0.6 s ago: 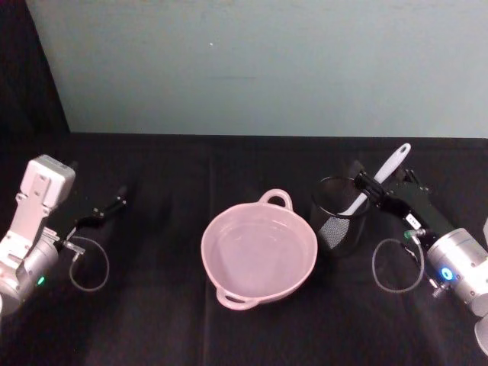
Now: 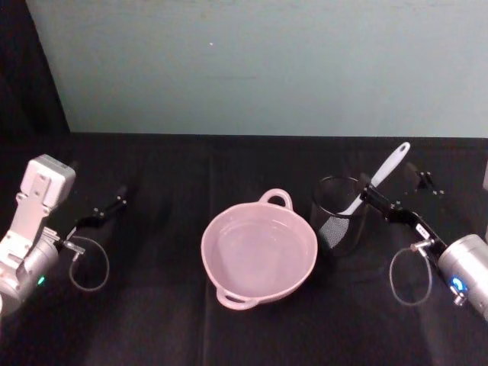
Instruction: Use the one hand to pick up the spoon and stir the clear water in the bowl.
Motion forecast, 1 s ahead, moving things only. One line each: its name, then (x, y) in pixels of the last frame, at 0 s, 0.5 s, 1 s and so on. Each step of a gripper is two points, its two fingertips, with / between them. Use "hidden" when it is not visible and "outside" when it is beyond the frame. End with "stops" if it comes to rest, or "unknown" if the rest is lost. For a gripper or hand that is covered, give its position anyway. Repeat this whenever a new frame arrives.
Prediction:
robot's right gripper: (362, 182)/(405, 170) (384, 203)/(436, 186) (424, 216)/(480, 201)

